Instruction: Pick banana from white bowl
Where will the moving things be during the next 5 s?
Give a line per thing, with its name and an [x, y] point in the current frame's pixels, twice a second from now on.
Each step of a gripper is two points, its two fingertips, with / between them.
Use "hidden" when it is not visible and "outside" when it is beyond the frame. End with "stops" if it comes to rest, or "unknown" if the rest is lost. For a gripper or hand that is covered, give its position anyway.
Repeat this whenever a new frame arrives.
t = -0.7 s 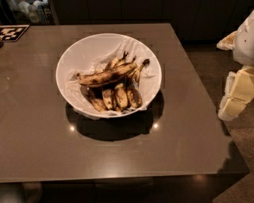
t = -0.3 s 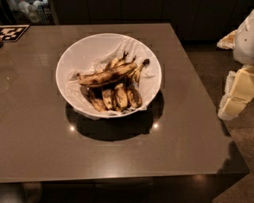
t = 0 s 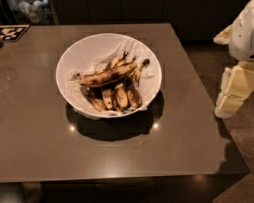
robot gripper: [222, 115]/[216, 41] [216, 113]/[209, 35] [201, 111]/[191, 32] [175, 109]/[164, 30] [162, 108]/[152, 29] [152, 103]/[144, 27] [130, 94]/[125, 27] [118, 89]/[114, 31] [114, 89]/[111, 38] [112, 91]/[109, 46] [111, 94]/[109, 54]

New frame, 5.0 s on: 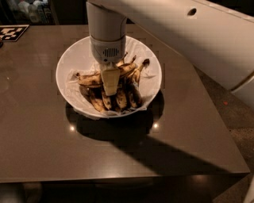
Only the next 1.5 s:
robot gripper: [111, 94]/[109, 54] [109, 88]/[107, 67] [110, 88]/[108, 71] [114, 91]/[111, 71]

